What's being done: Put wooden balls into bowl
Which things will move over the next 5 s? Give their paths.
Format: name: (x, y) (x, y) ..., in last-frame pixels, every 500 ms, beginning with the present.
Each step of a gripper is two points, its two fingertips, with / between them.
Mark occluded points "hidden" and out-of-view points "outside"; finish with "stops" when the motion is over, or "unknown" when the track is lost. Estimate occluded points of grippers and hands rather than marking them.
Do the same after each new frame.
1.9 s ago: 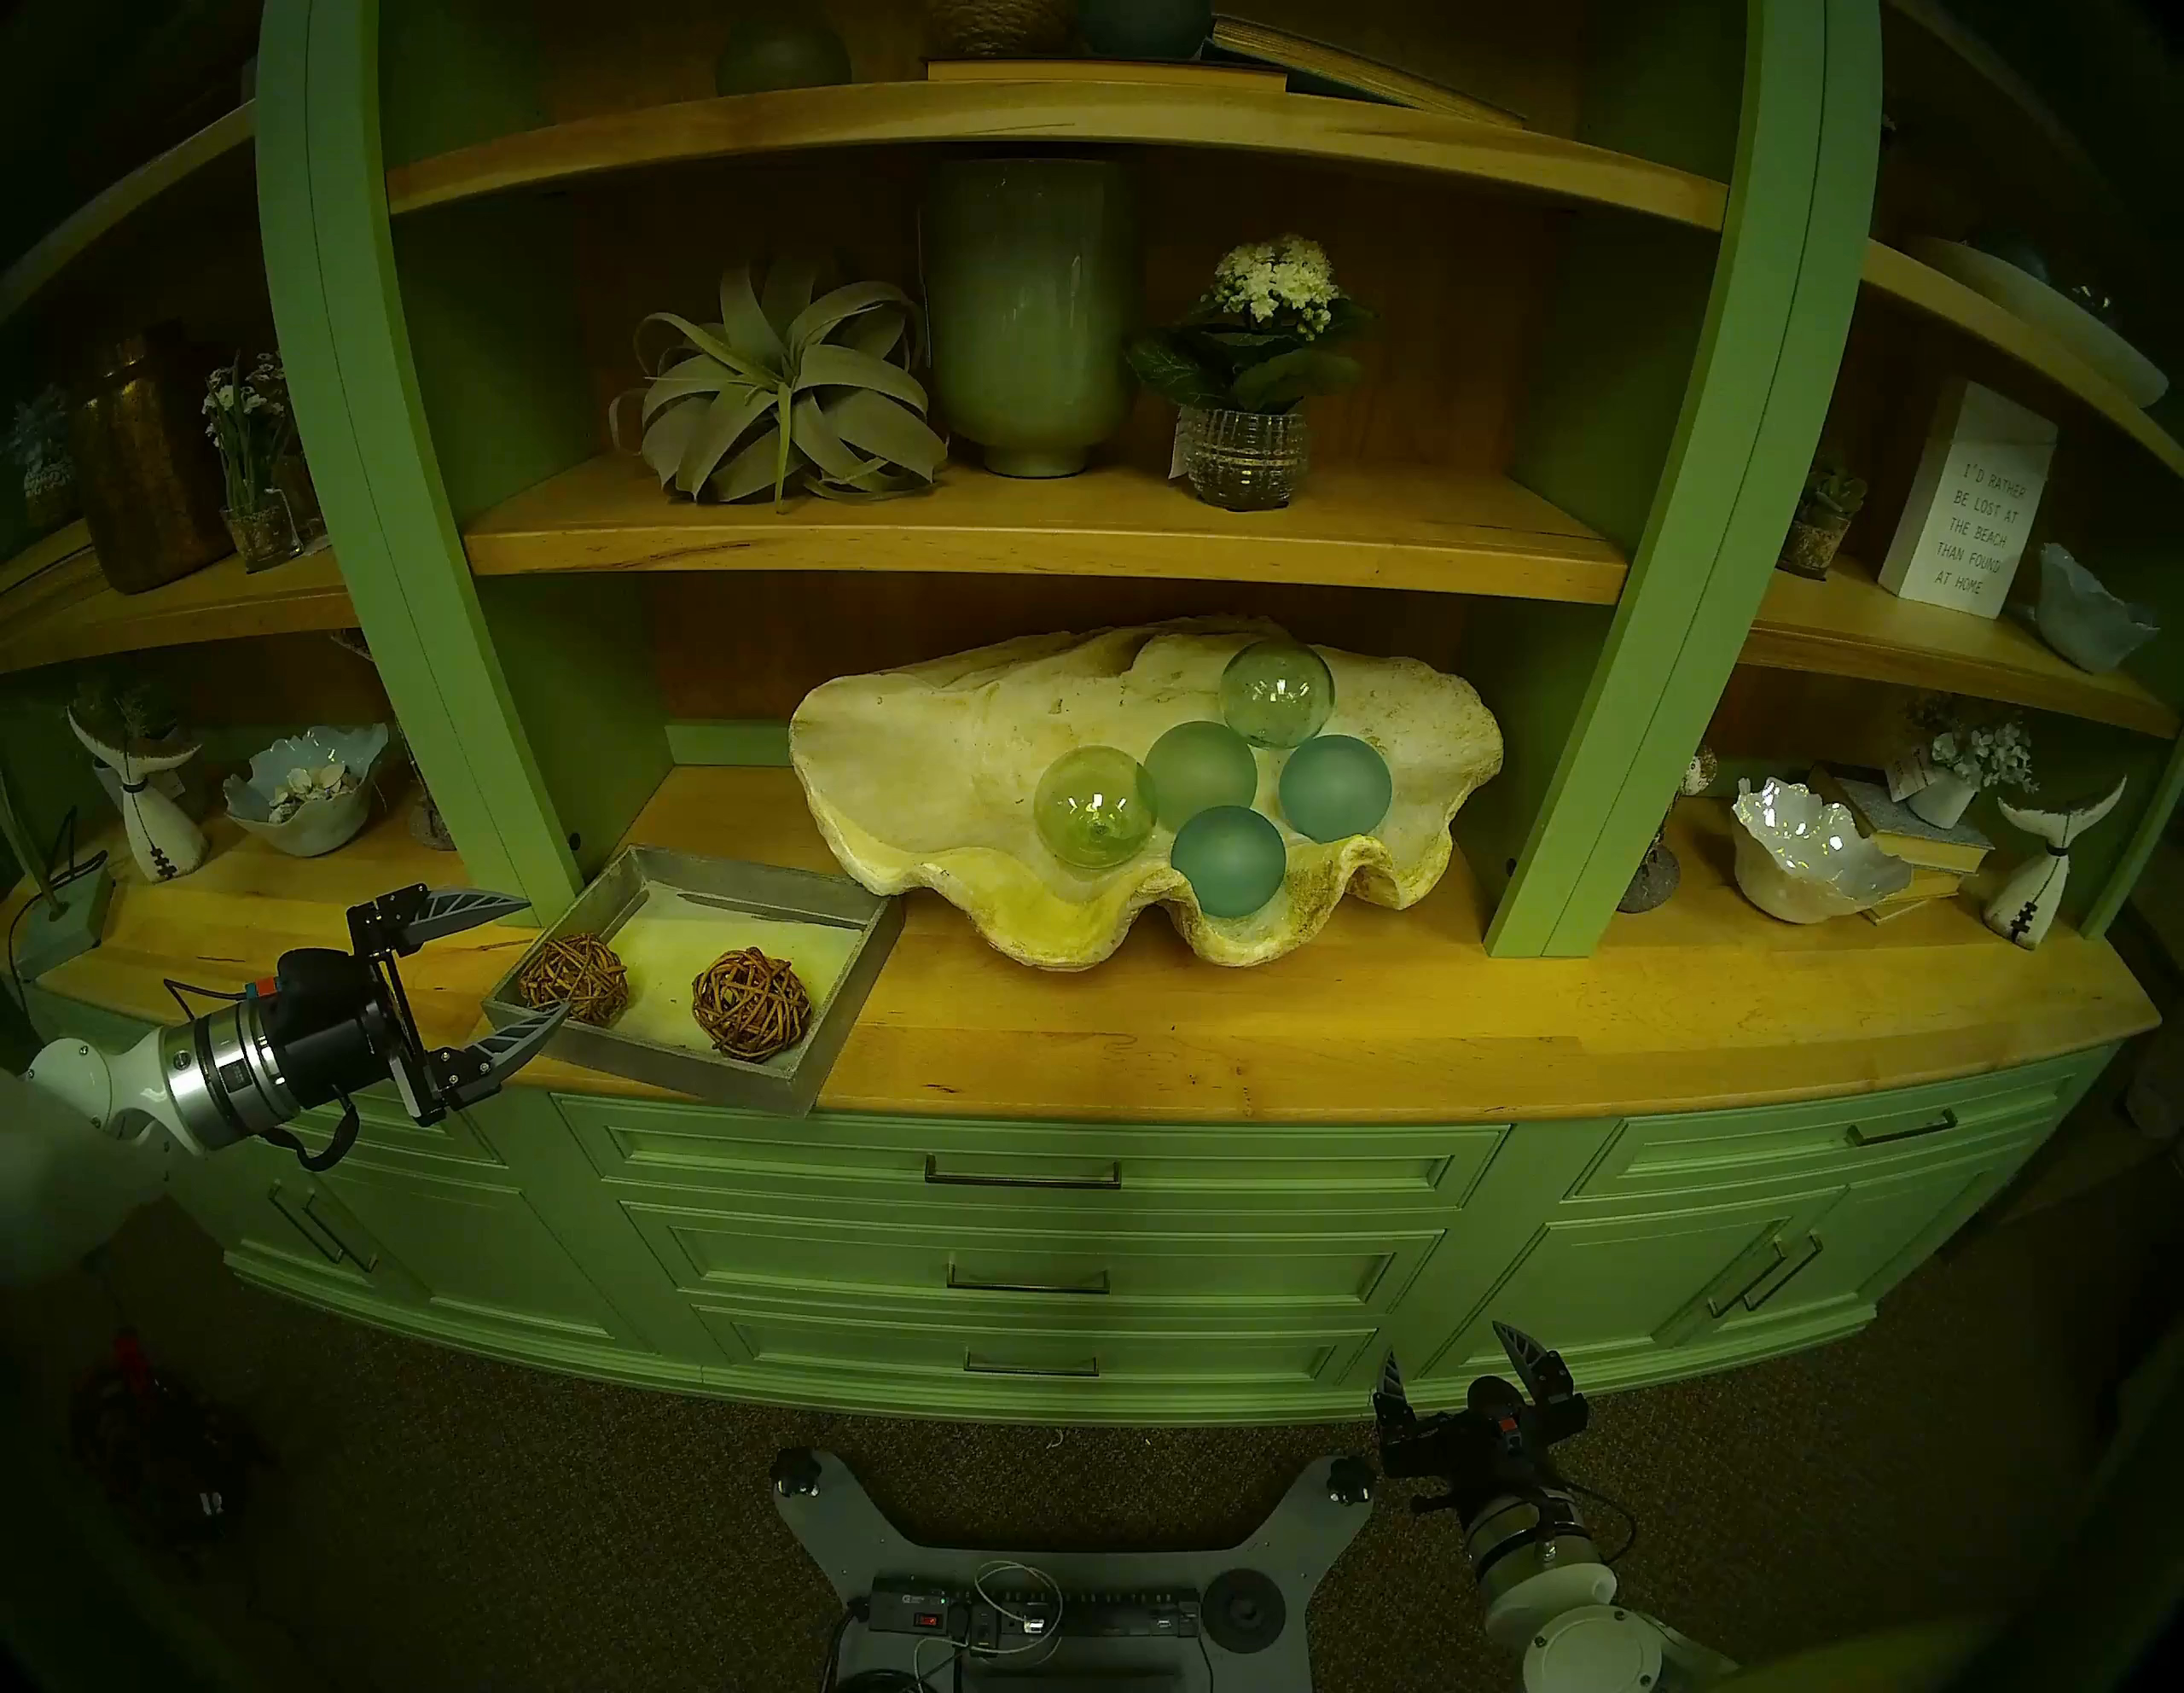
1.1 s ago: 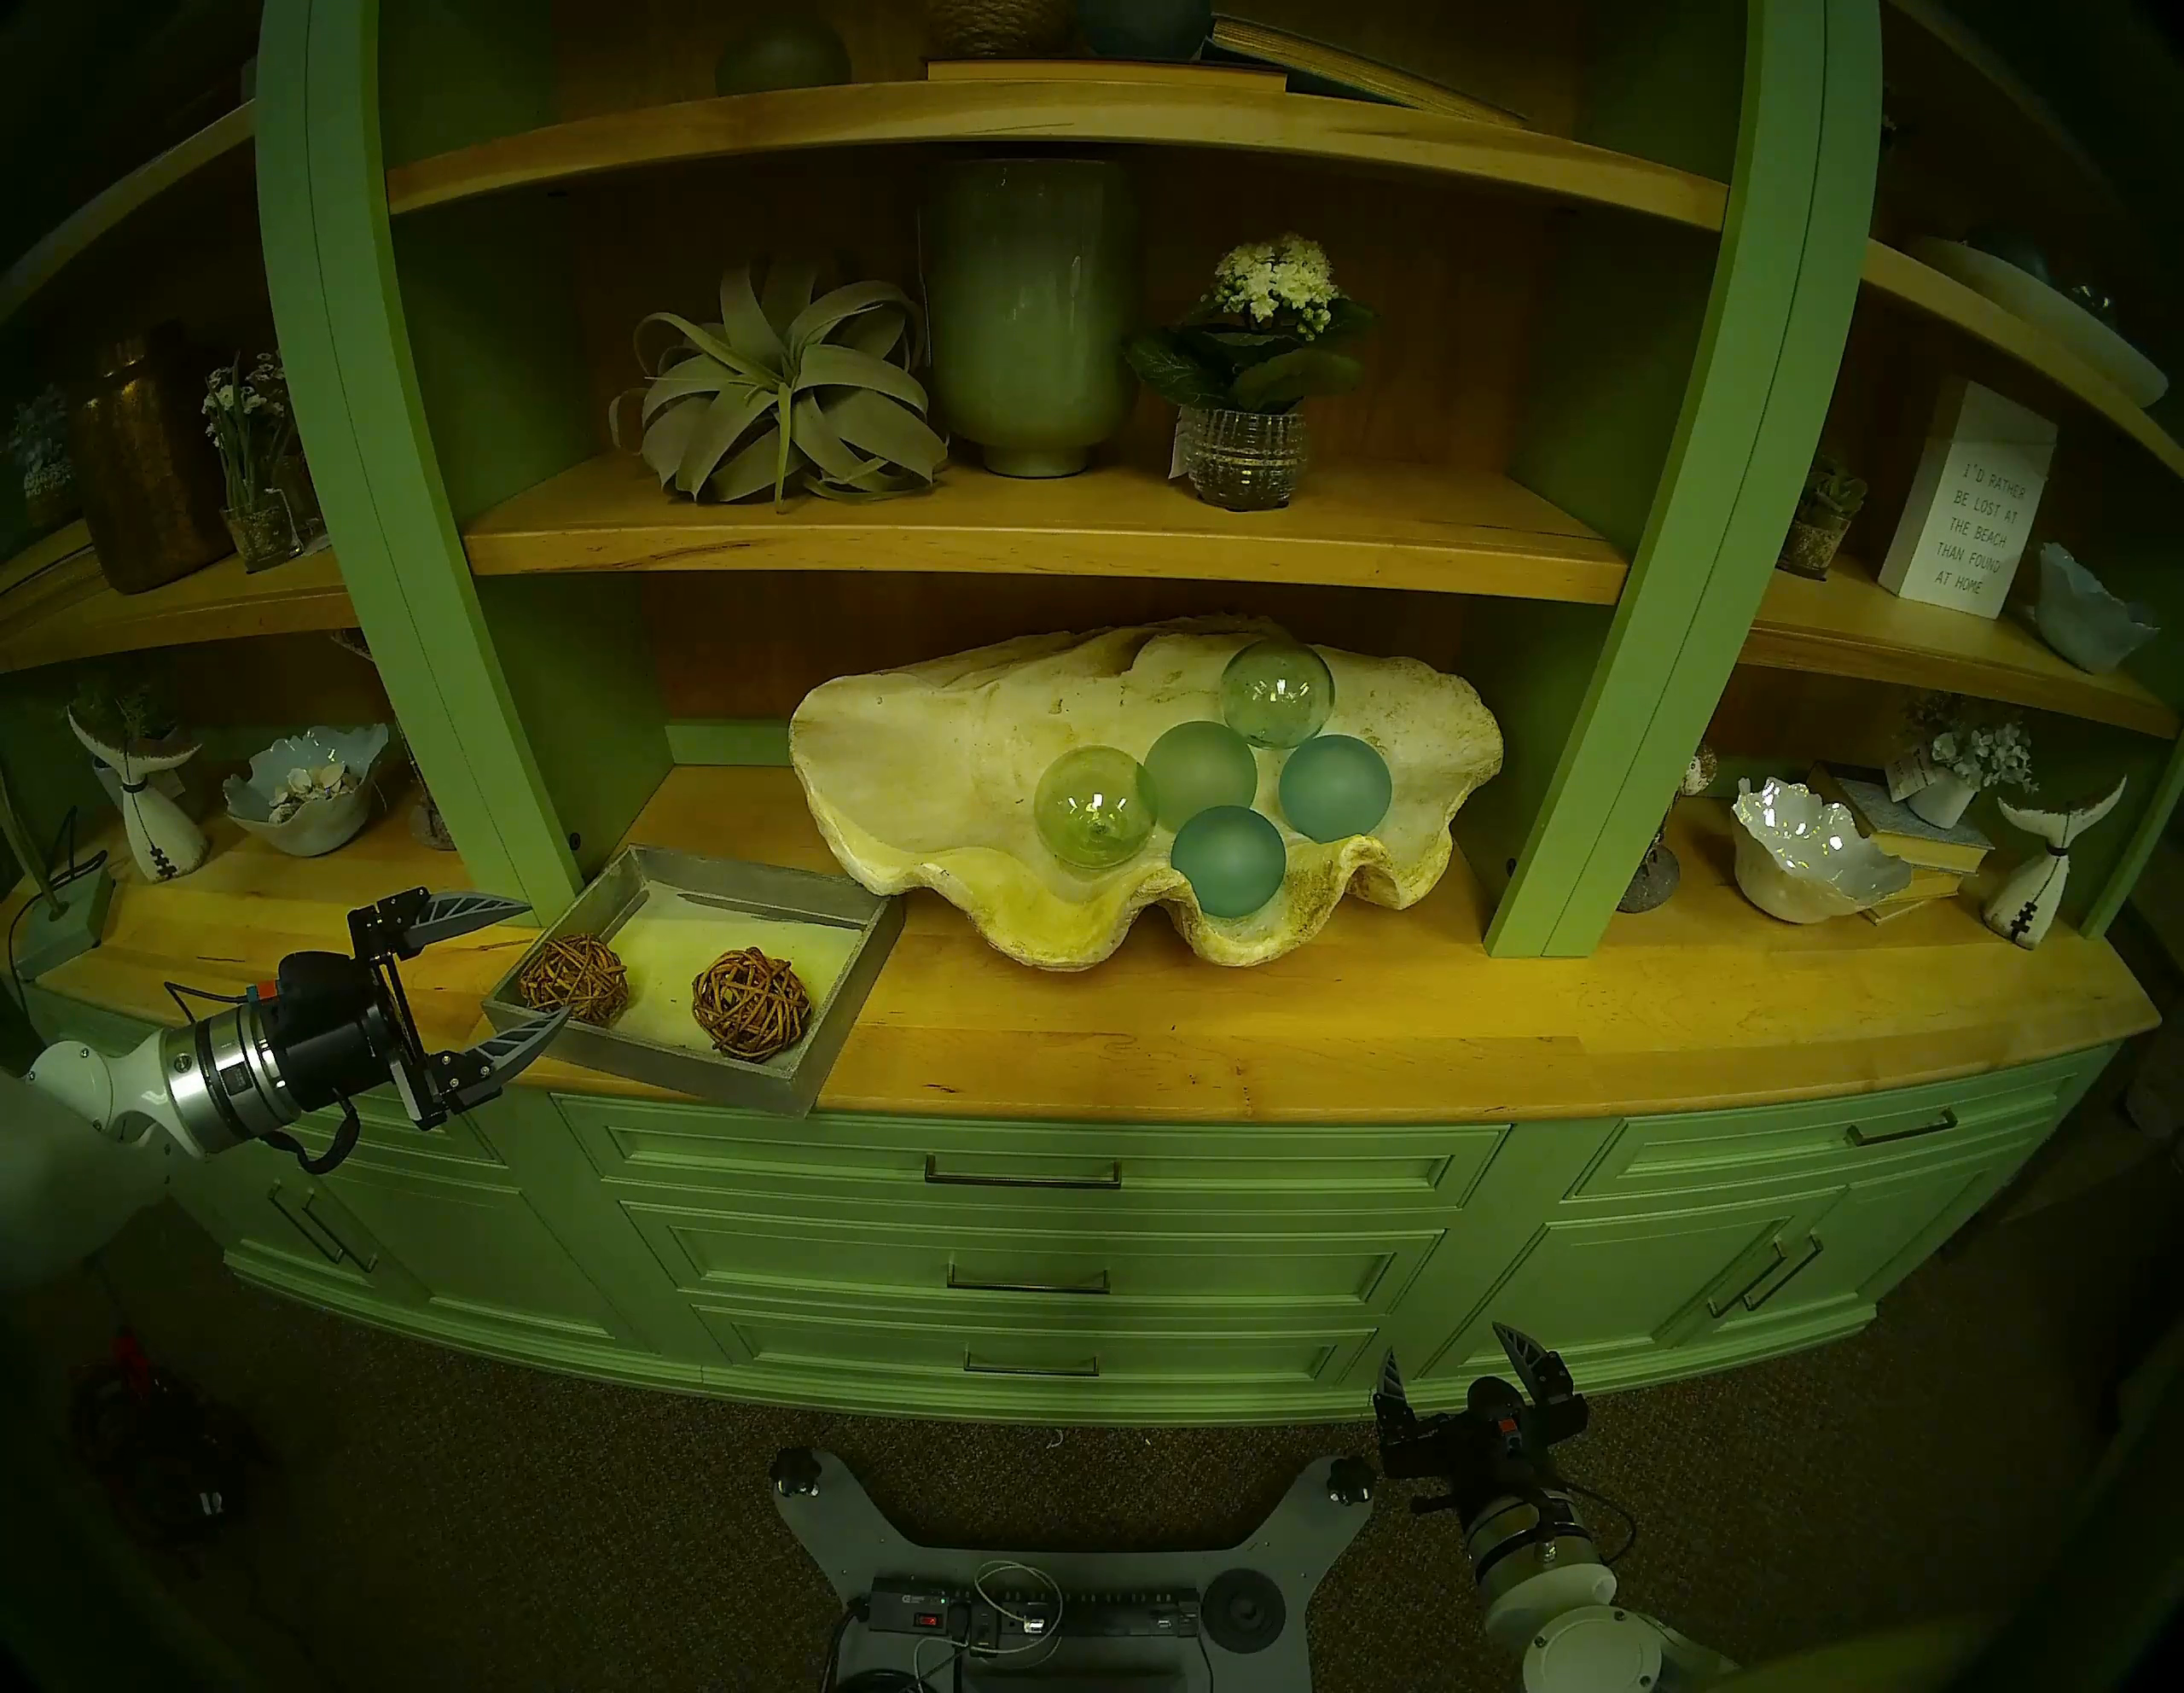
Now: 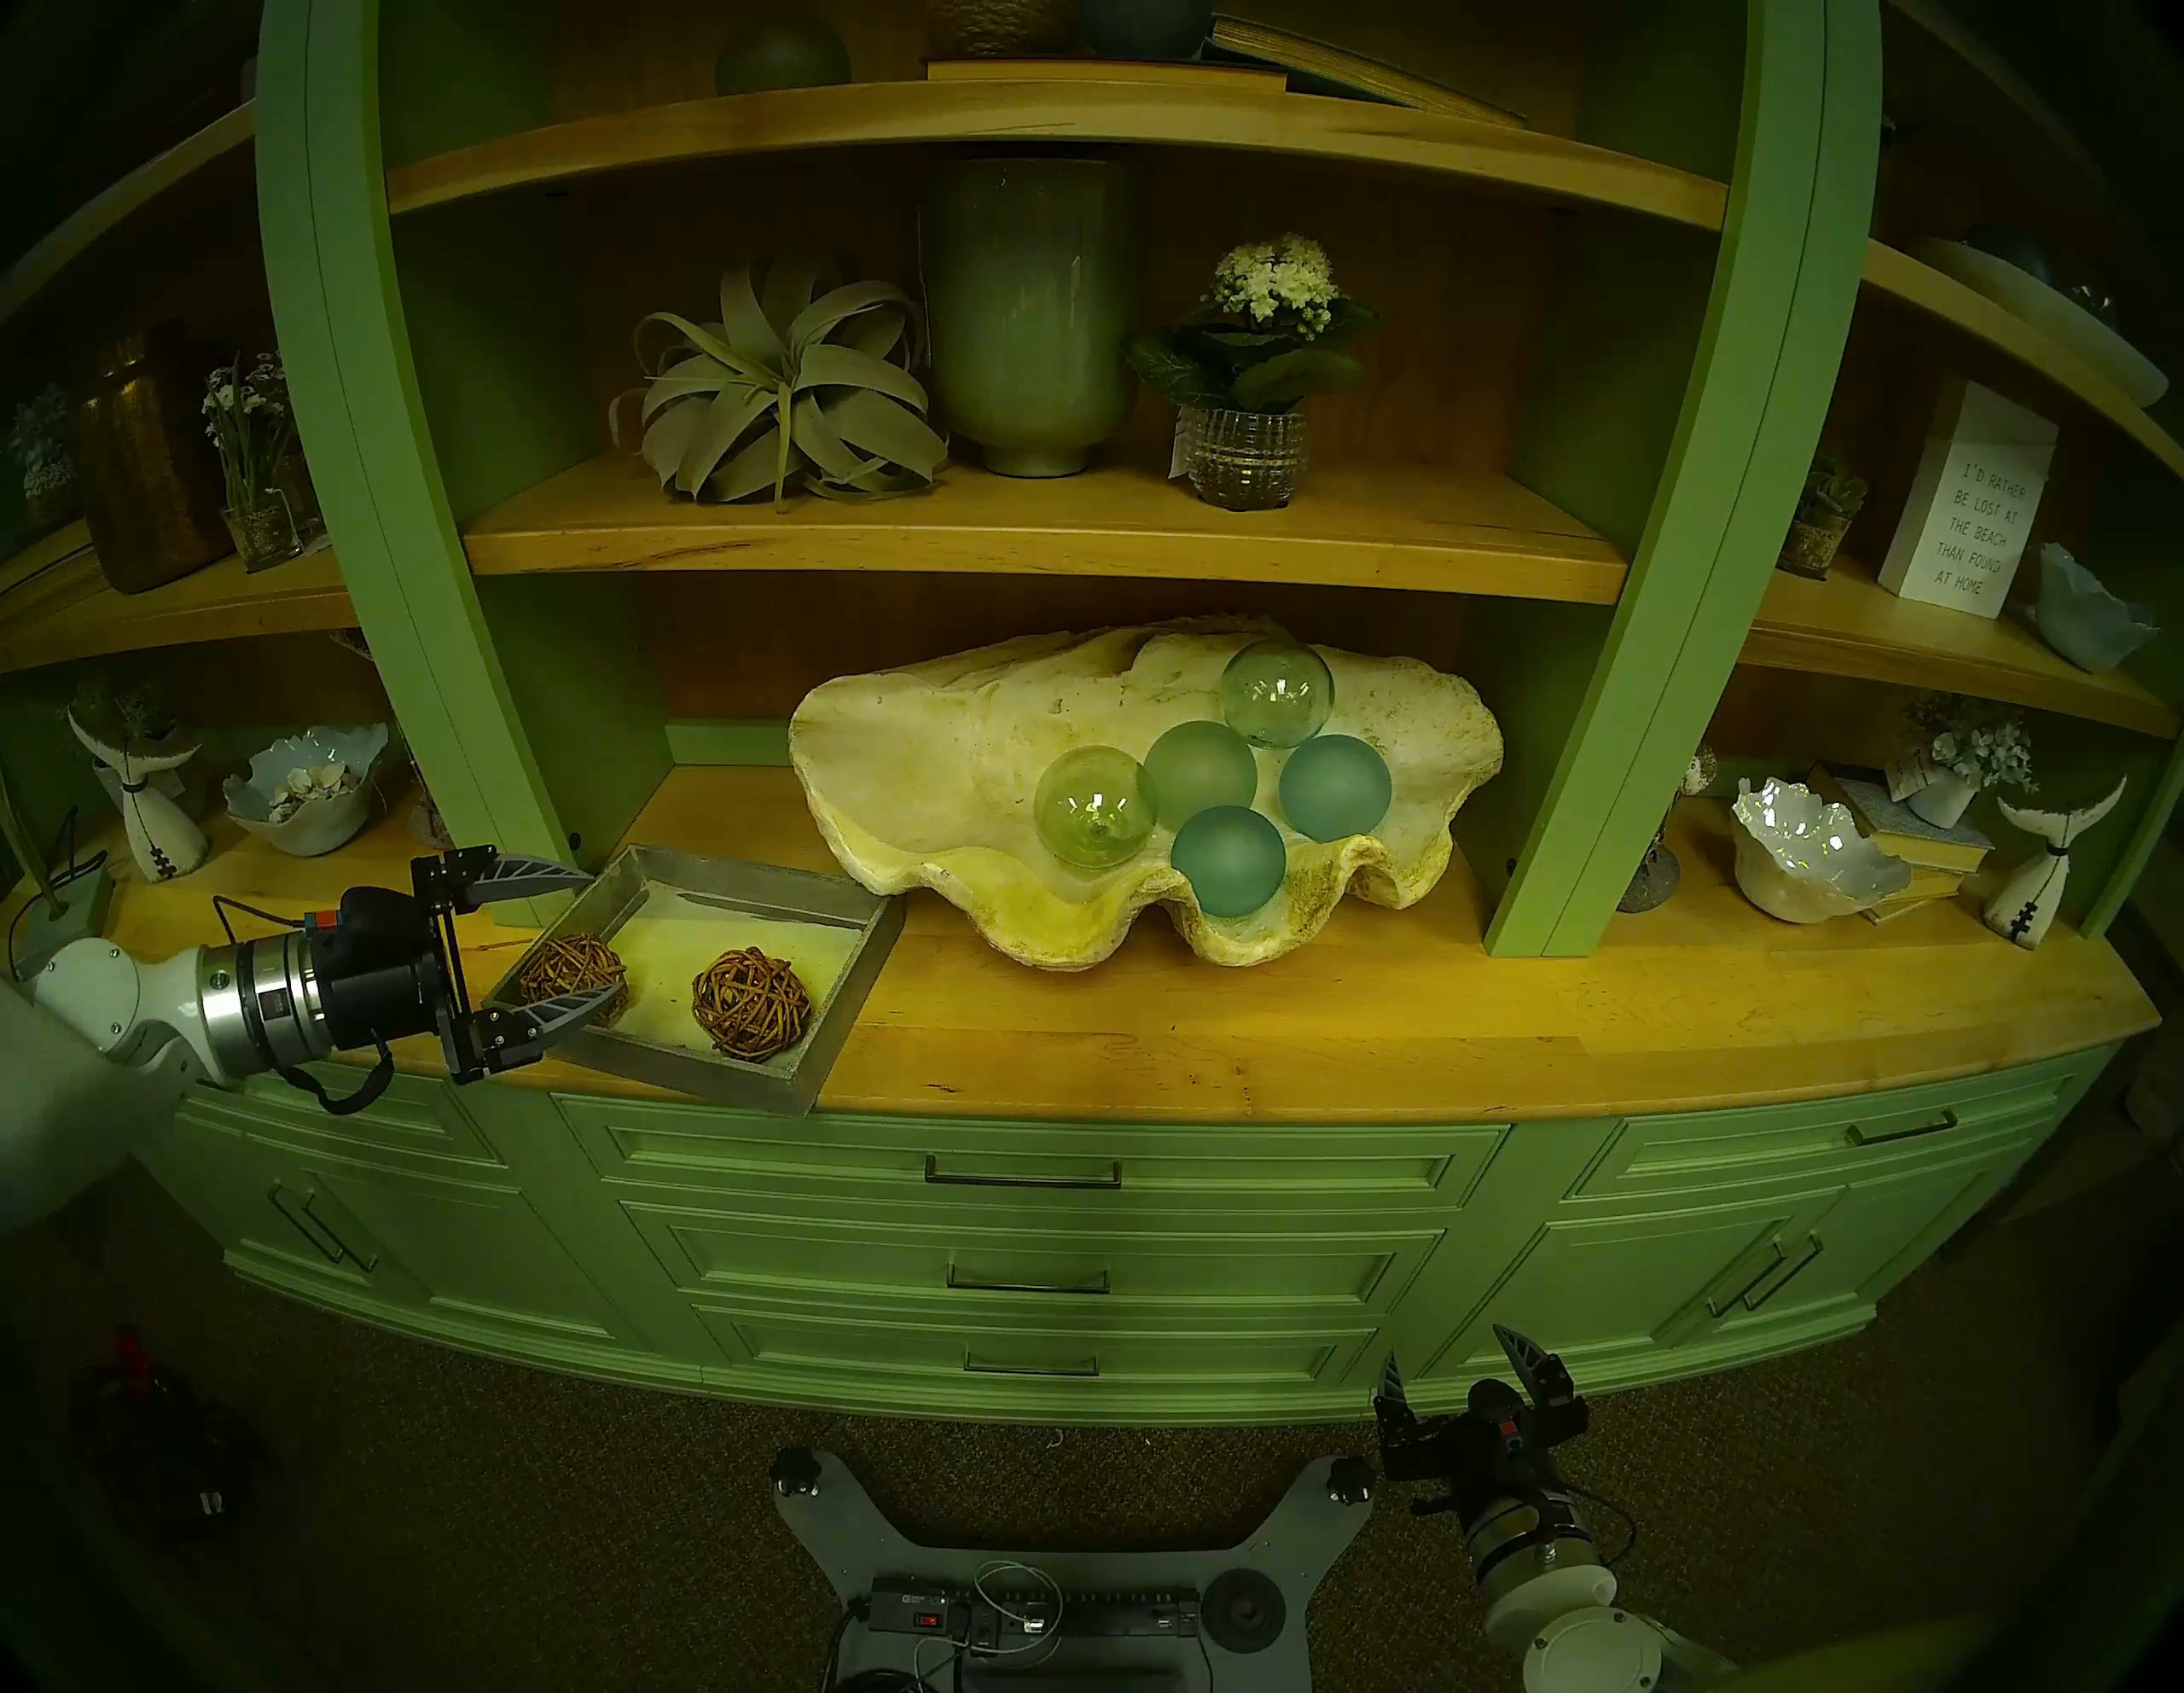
brown wicker ball: (751, 1003) (751, 1003) (751, 1003) (751, 1003) (751, 1003) (751, 1003) (741, 997) (734, 980) (729, 967) (731, 946) (738, 890)
robot's left gripper: (532, 892)/(562, 993) (577, 872)/(598, 969) (603, 892)/(623, 979) (656, 903)/(677, 985) (693, 910)/(715, 988) (710, 916)/(725, 992) (706, 925)/(714, 1001) (725, 915)/(735, 986) (724, 929)/(730, 999) (718, 929)/(721, 978) (740, 837)/(742, 893)

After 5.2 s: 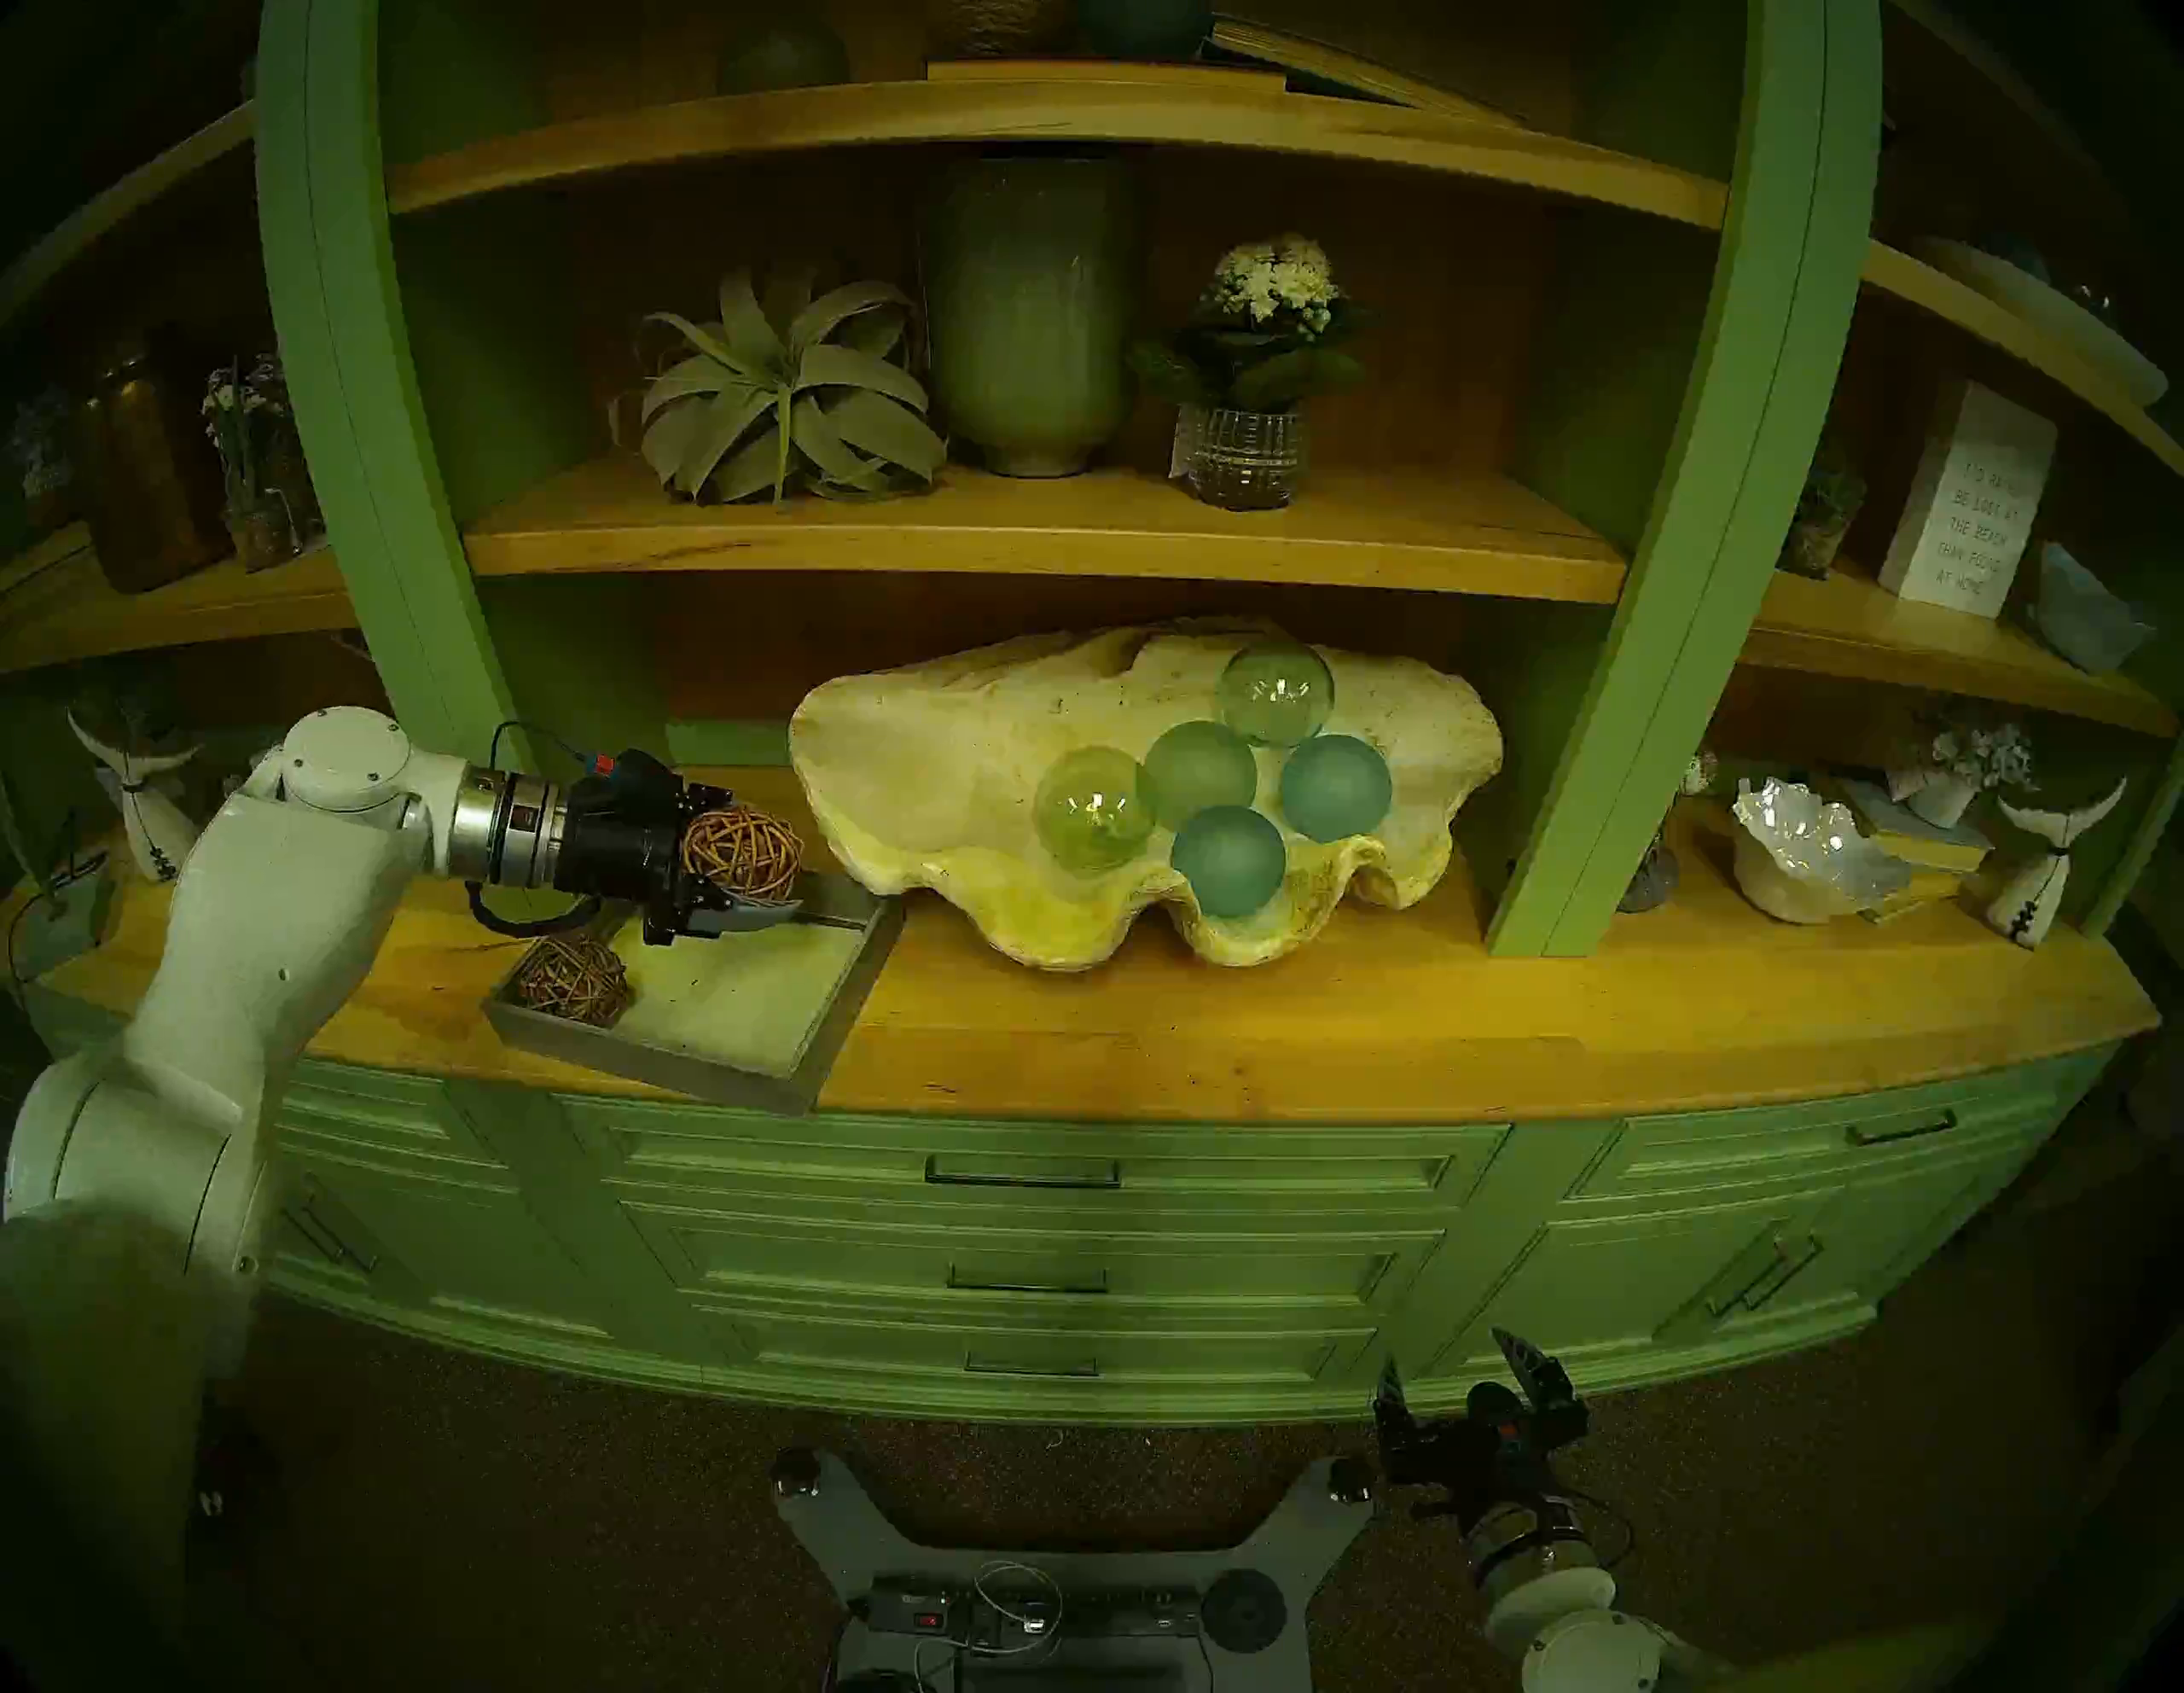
brown wicker ball: (741, 860) (689, 860) (759, 837) (828, 815) (897, 792) (954, 788) (1010, 785) (1024, 788) (1044, 799) (1054, 806) (1060, 852)
robot's left gripper: (735, 827)/(737, 884) (689, 829)/(694, 886) (747, 804)/(764, 856) (810, 762)/(834, 810) (880, 770)/(905, 820) (921, 731)/(944, 784) (991, 758)/(1010, 815) (1003, 759)/(1022, 813) (1023, 770)/(1039, 826) (1031, 777)/(1047, 836) (1032, 780)/(1050, 845)

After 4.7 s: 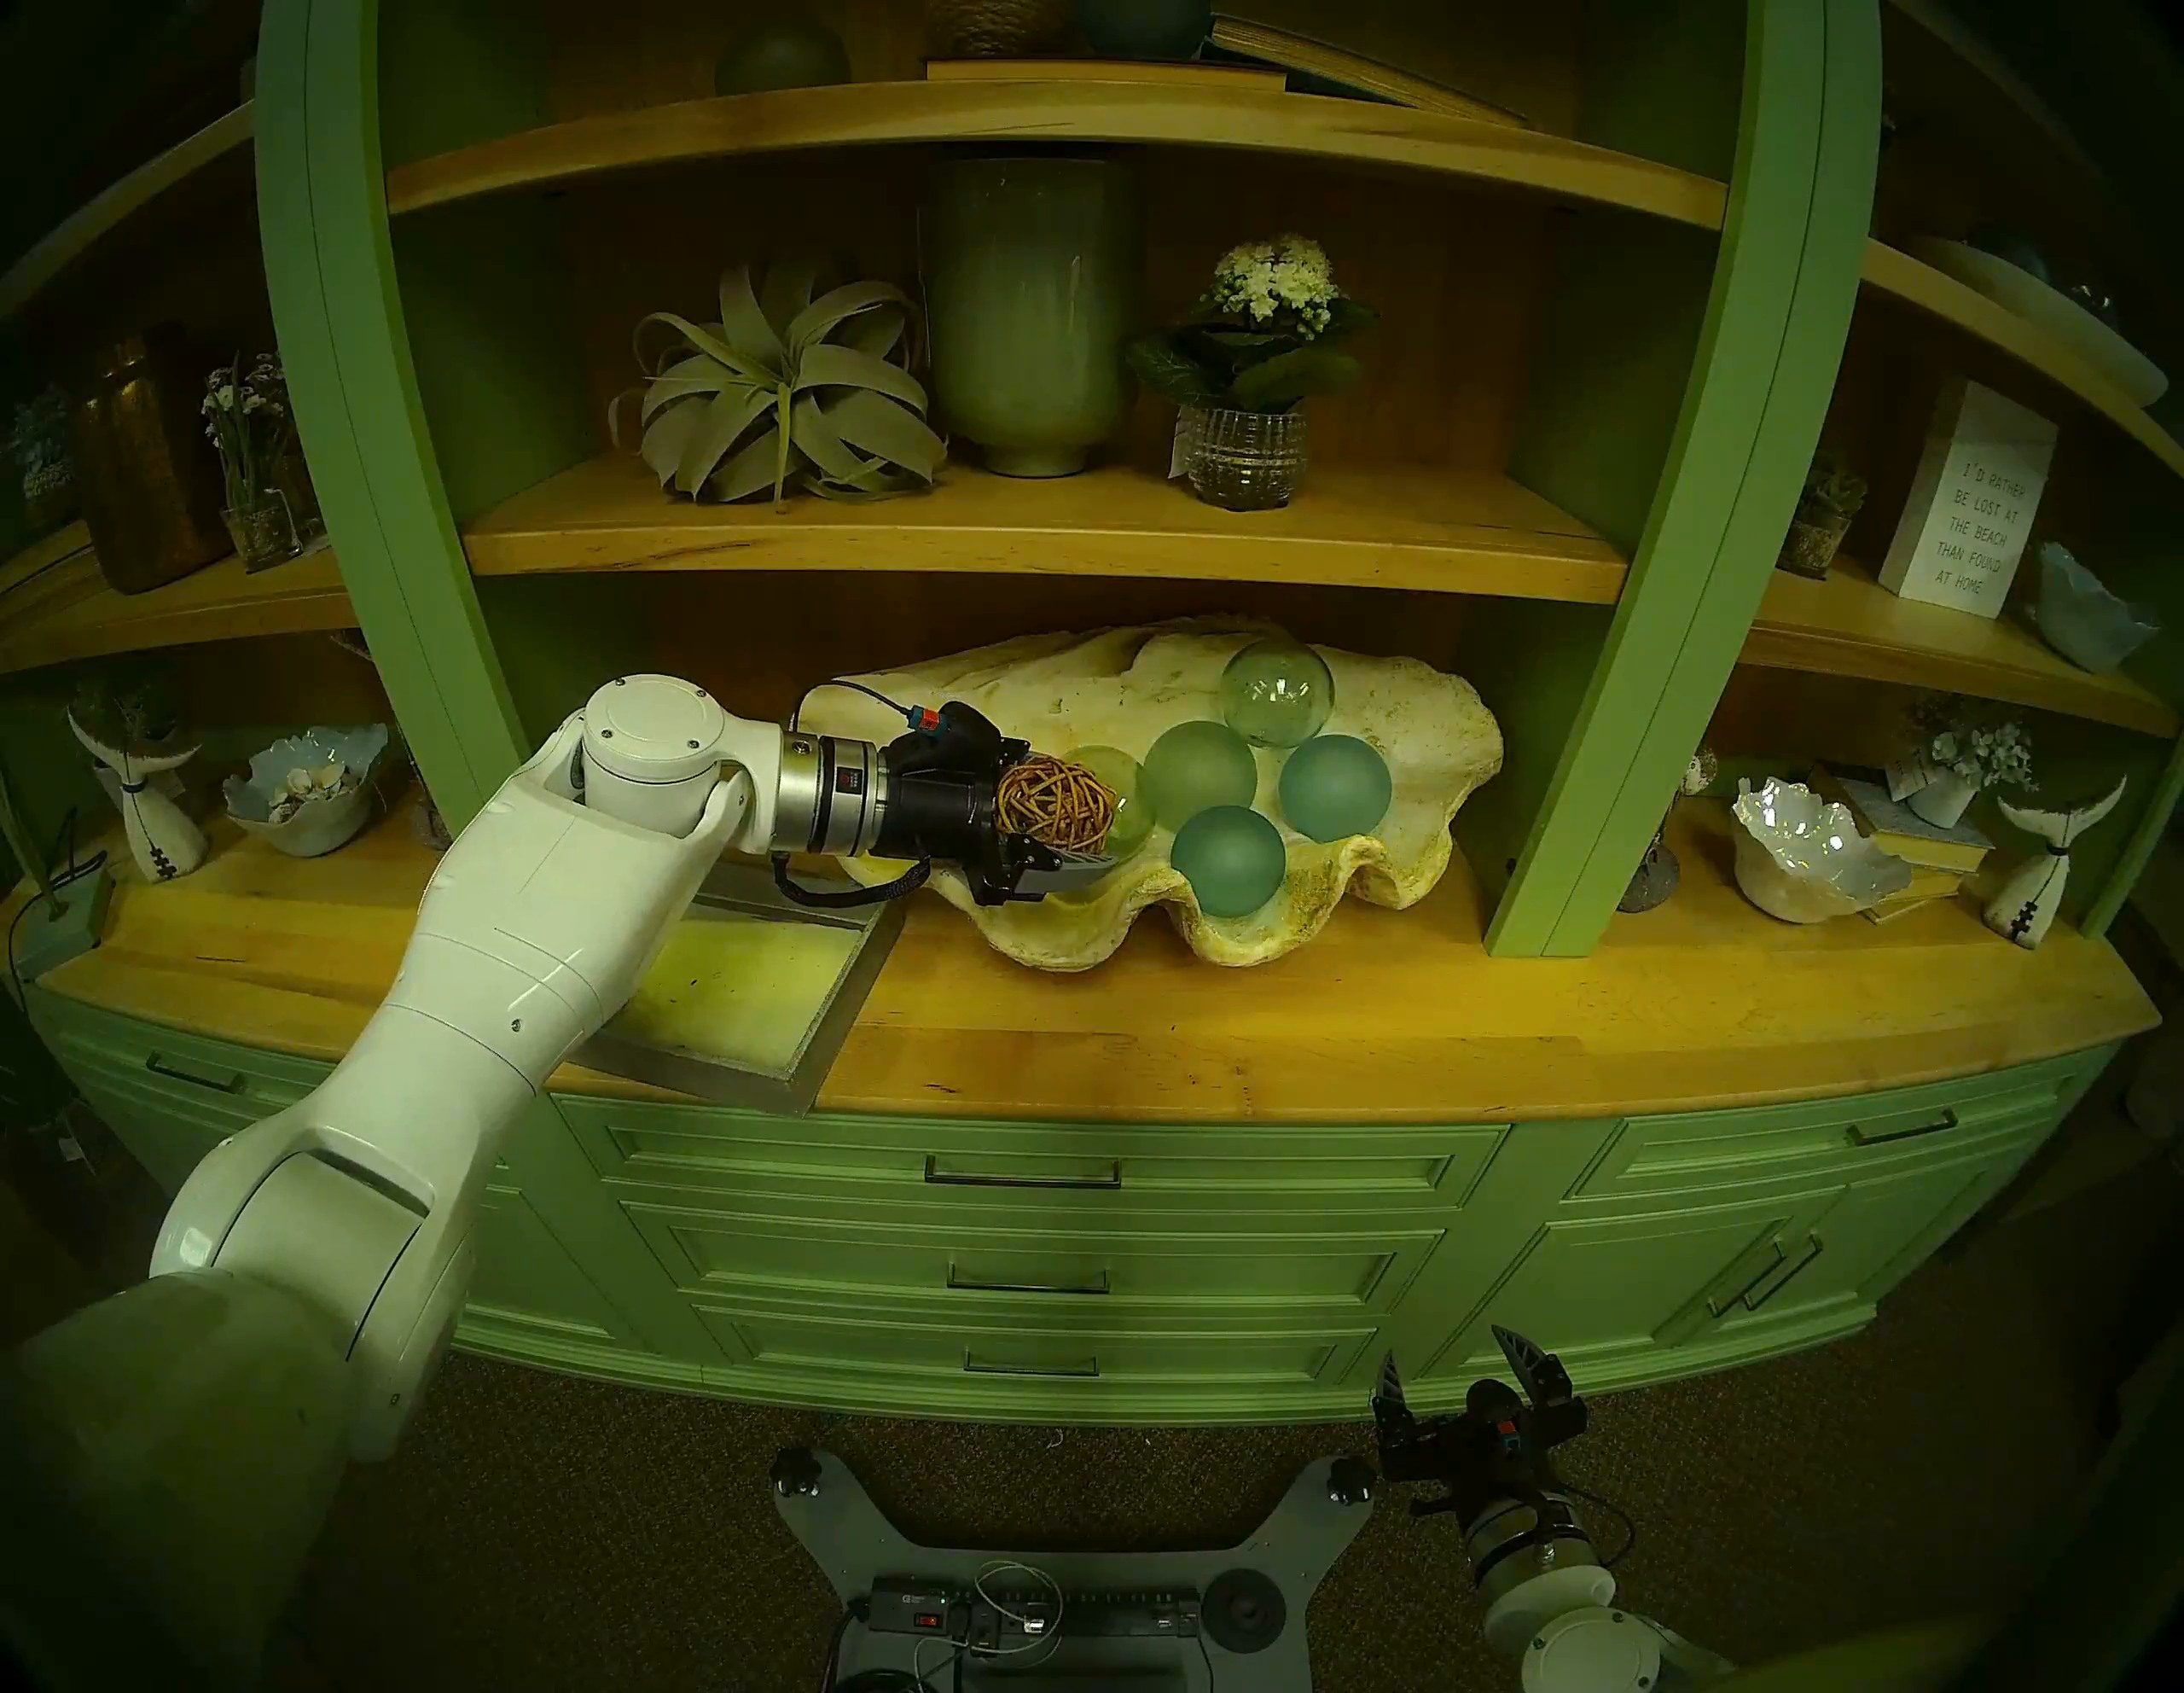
brown wicker ball: (1058, 809) (1061, 881) stops
robot's left gripper: (1033, 780)/(1049, 840) (1031, 779)/(1050, 849) (1026, 774)/(1045, 851) (934, 727)/(957, 804) (789, 679)/(821, 758) (656, 725)/(692, 806) (577, 832)/(619, 907) (542, 871)/(590, 940) (535, 897)/(581, 959) (527, 877)/(572, 940) (526, 874)/(566, 940)

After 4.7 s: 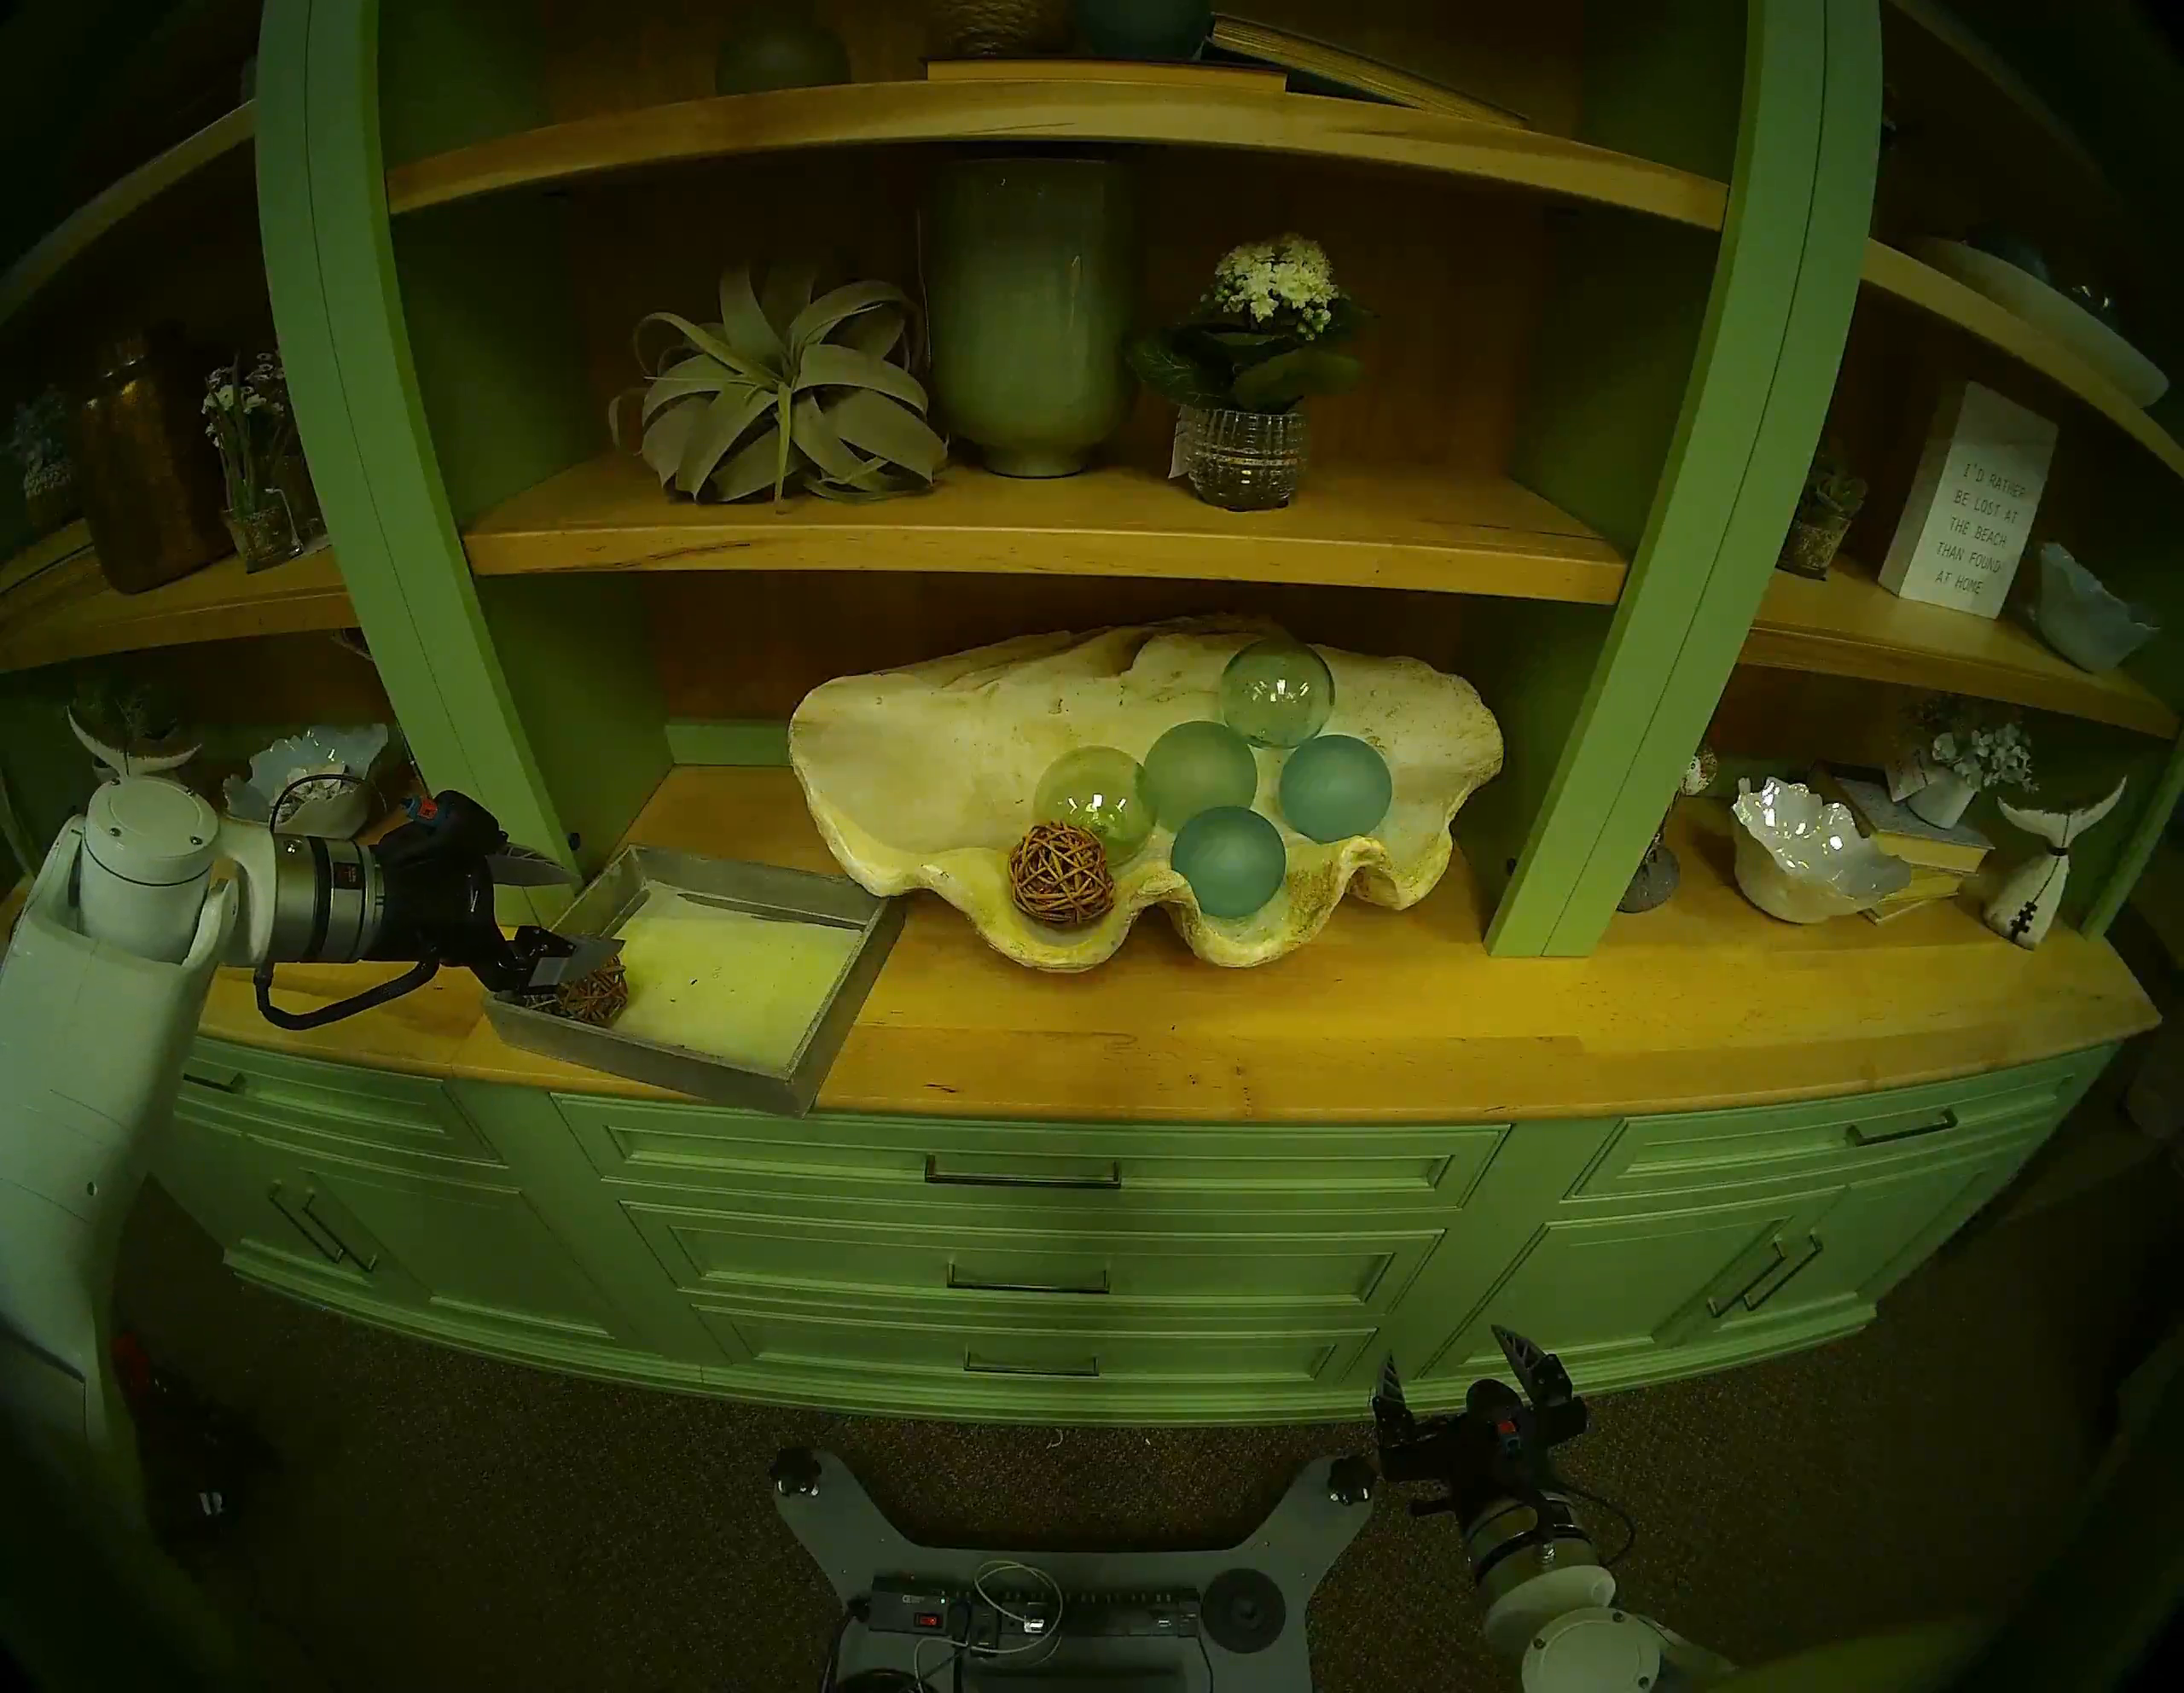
brown wicker ball: (573, 983) (572, 981) (570, 980) (570, 980) (570, 990) (563, 987) (586, 972) (609, 957) (631, 942) (702, 888) (717, 831)
robot's left gripper: (531, 869)/(574, 934) (517, 879)/(556, 945) (526, 922)/(562, 986) (537, 916)/(572, 980) (561, 922)/(576, 952) (533, 921)/(564, 990) (536, 927)/(560, 998) (555, 930)/(567, 969) (603, 896)/(616, 932) (680, 849)/(694, 887) (677, 783)/(698, 818)

